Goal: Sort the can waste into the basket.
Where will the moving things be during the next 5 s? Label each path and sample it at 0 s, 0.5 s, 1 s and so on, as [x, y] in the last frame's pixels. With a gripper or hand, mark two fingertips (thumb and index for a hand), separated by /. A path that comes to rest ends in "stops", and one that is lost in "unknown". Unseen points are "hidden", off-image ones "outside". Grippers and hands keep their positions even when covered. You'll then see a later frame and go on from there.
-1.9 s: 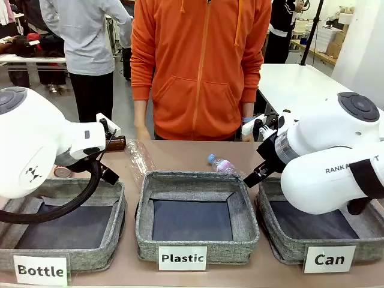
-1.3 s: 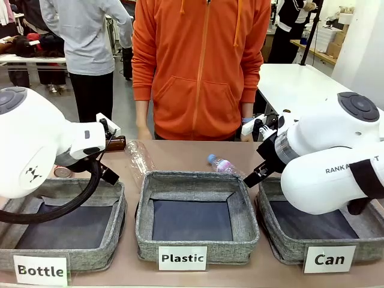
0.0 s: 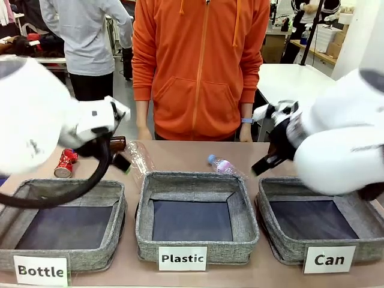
brown glass bottle: [102, 144] [102, 144] [102, 144] [102, 144] [108, 137] [127, 125] [116, 137] [81, 192] [76, 215] [77, 223] [75, 222]
hand on the left: [151, 142]/[145, 148] [151, 142]/[145, 148] [151, 140]/[146, 146] [130, 136]/[123, 140] [116, 129]/[111, 140] [132, 114]/[123, 135] [120, 125]/[124, 146] [98, 177]/[79, 197] [94, 189]/[70, 198] [119, 163]/[102, 167] [154, 129]/[148, 135]
hand on the right: [241, 142]/[245, 148] [240, 142]/[245, 148] [240, 142]/[245, 148] [239, 142]/[244, 148] [239, 142]/[244, 148] [239, 142]/[244, 148] [239, 142]/[244, 147] [239, 140]/[245, 143] [244, 140]/[249, 143] [251, 141]/[255, 145] [251, 142]/[255, 147]
robot's left gripper: [126, 171]/[104, 158] [105, 119]/[79, 124] outside outside outside outside outside outside outside outside [1, 137]/outside
robot's right gripper: [278, 160]/[256, 172] [334, 149]/[317, 143] outside outside outside outside [372, 145]/[365, 146] [370, 151]/[361, 154] [353, 152]/[344, 159] [341, 154]/[332, 160] [335, 151]/[325, 157]

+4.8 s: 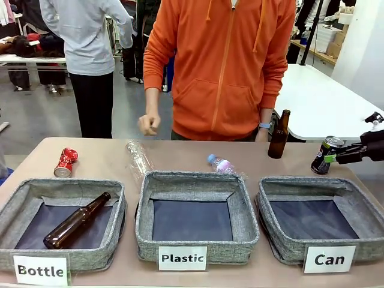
brown glass bottle: [279, 136] [279, 136] [279, 136] [279, 136] [279, 136] [279, 136] [279, 136] [261, 128] [239, 118] [217, 108] [204, 110]
black Pepsi can: [326, 155] [326, 155] [325, 155] [333, 149] [345, 140] [346, 151] [344, 166] [339, 186] [332, 207] [326, 229] [326, 229]
hand on the left: [154, 127]/[148, 133] [153, 132]/[148, 138] [152, 138]/[147, 144] [151, 141]/[147, 146] [151, 141]/[146, 147] [157, 141]/[152, 147] [166, 142]/[160, 147] [176, 135]/[174, 142] [187, 126]/[188, 135] [199, 118]/[203, 128] [201, 105]/[200, 125]
hand on the right: [256, 142]/[260, 148] [244, 142]/[249, 147] [233, 141]/[238, 146] [230, 141]/[235, 146] [232, 140]/[237, 145] [250, 132]/[258, 139] [272, 120]/[285, 132] [258, 113]/[266, 124] [234, 106]/[237, 116] [211, 100]/[208, 108] [217, 113]/[218, 120]
robot's right gripper: [337, 152]/[328, 158] [332, 150]/[322, 156] [322, 148]/[317, 151] [321, 148]/[318, 150] [328, 138]/[327, 139] [341, 135]/[341, 136] [337, 185]/[338, 185] [329, 183]/[347, 196] [328, 177]/[353, 195] [326, 174]/[350, 191] [328, 164]/[354, 169]

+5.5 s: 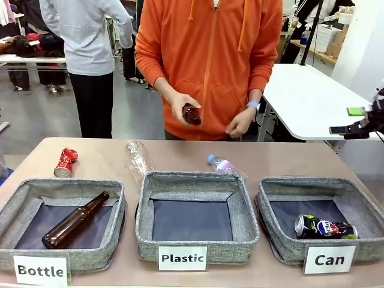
brown glass bottle: [74, 222] [74, 222] [77, 222] [79, 223] stops
brown glass bottle: [191, 113] [117, 150] [95, 177] [74, 203] [57, 225] stops
hand on the left: [200, 107]/[188, 124] [133, 135]/[107, 148] [140, 131]/[122, 142] [147, 127]/[138, 135] [154, 128]/[151, 134] [150, 138]/[146, 143] [147, 141]/[142, 146] [152, 141]/[147, 146] [163, 138]/[158, 144] [186, 129]/[180, 138] [173, 135]/[154, 148]
hand on the right: [227, 131]/[231, 136] [242, 140]/[247, 143] [236, 140]/[241, 144] [230, 140]/[235, 145] [224, 141]/[229, 145] [222, 141]/[228, 146] [225, 141]/[230, 146] [229, 141]/[234, 146] [235, 141]/[240, 147] [246, 142]/[249, 147] [244, 142]/[248, 147]
robot's left gripper: outside outside outside outside outside [37, 157]/[23, 192] [36, 156]/[23, 191] [35, 157]/[19, 190] [37, 157]/[1, 165] [36, 156]/[1, 153] [44, 154]/[12, 152]

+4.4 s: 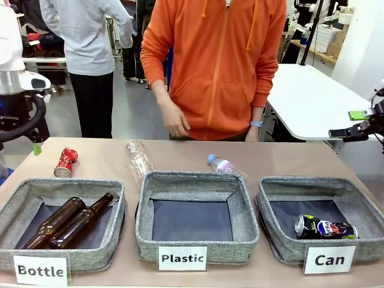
crushed red can: [66, 163] [66, 163] [66, 163] [67, 163] [68, 163] [71, 163] [73, 163] [75, 164] [77, 164] [73, 161] [58, 146]
large clear plastic bottle: [141, 163] [144, 158] [147, 152] [160, 159] [173, 166] [193, 211] [195, 222] stops
hand on the left: [189, 128]/[185, 136] [176, 134]/[160, 146] [162, 140]/[134, 157] [170, 143]/[144, 160] [178, 146]/[154, 164] [188, 140]/[167, 163] [177, 129]/[169, 138] [161, 134]/[157, 139] [150, 140]/[146, 146] [153, 141]/[149, 146] [157, 141]/[152, 146]
hand on the right: [246, 142]/[250, 147] [244, 142]/[248, 147] [243, 142]/[247, 148] [242, 142]/[247, 148] [242, 142]/[246, 148] [241, 142]/[246, 148] [237, 142]/[241, 148] [232, 142]/[236, 147] [229, 142]/[233, 147] [229, 141]/[234, 147] [224, 139]/[231, 144]
robot's left gripper: [37, 153]/[3, 150] [39, 156]/[6, 153] [56, 154]/[27, 155] [65, 169]/[38, 173] [75, 168]/[50, 171] [77, 172]/[52, 174] [80, 172]/[56, 173] [87, 168]/[65, 165] [79, 170]/[77, 170] [79, 170]/[76, 169] [68, 156]/[68, 156]

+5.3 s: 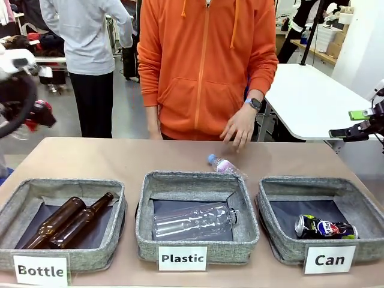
crushed red can: [31, 120] [2, 131] [10, 122] [99, 129] [53, 120] [18, 125] [62, 136] [197, 131] [298, 169] [313, 175] [313, 210]
small plastic bottle with blue cap: [227, 168] [224, 166] [217, 142] [203, 173] [183, 186] [186, 205] [189, 203] stops
hand on the left: [161, 141]/[157, 146] [163, 141]/[157, 146] [164, 141]/[158, 146] [161, 141]/[155, 146] [158, 138]/[153, 143] [157, 139]/[152, 144] [154, 140]/[149, 145] [147, 140]/[143, 145] [145, 139]/[141, 144] outside outside
hand on the right: [221, 137]/[226, 143] [217, 168]/[225, 173] [221, 134]/[207, 152] [199, 160]/[203, 184] [172, 174]/[181, 203] [189, 164]/[197, 194] [223, 130]/[220, 140] [234, 141]/[238, 145] outside outside outside
robot's left gripper: [41, 135]/[41, 135] outside [15, 147]/[15, 147] [118, 144]/[118, 144] [75, 139]/[75, 139] [34, 146]/[34, 146] [76, 154]/[76, 154] [209, 147]/[209, 147] [303, 184]/[303, 184] [318, 195]/[316, 179] [317, 193]/[314, 171]
robot's right gripper: [332, 134]/[350, 116] [332, 133]/[350, 116] [333, 132]/[351, 114] [364, 128]/[382, 109] [358, 129]/[376, 110] [359, 129]/[376, 110] [359, 129]/[377, 110] outside outside outside outside

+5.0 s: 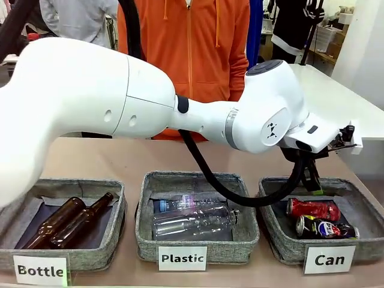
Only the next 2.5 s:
crushed red can: [313, 210] [308, 202] stops
hand on the left: outside [148, 140]/[144, 145] [162, 140]/[156, 145] [170, 140]/[164, 146] [172, 141]/[166, 146] [166, 141]/[161, 146]
hand on the right: outside [236, 141]/[241, 146] [242, 142]/[247, 147] [250, 142]/[254, 148] [252, 143]/[256, 148] [247, 143]/[251, 148]
robot's left gripper: [317, 193]/[314, 171] [304, 175]/[298, 152] [223, 125]/[212, 109] [86, 124]/[69, 119] outside [15, 130]/[7, 143]
robot's right gripper: outside outside [378, 142]/outside [307, 139]/[318, 123] [295, 131]/[297, 110] [293, 131]/[297, 111]

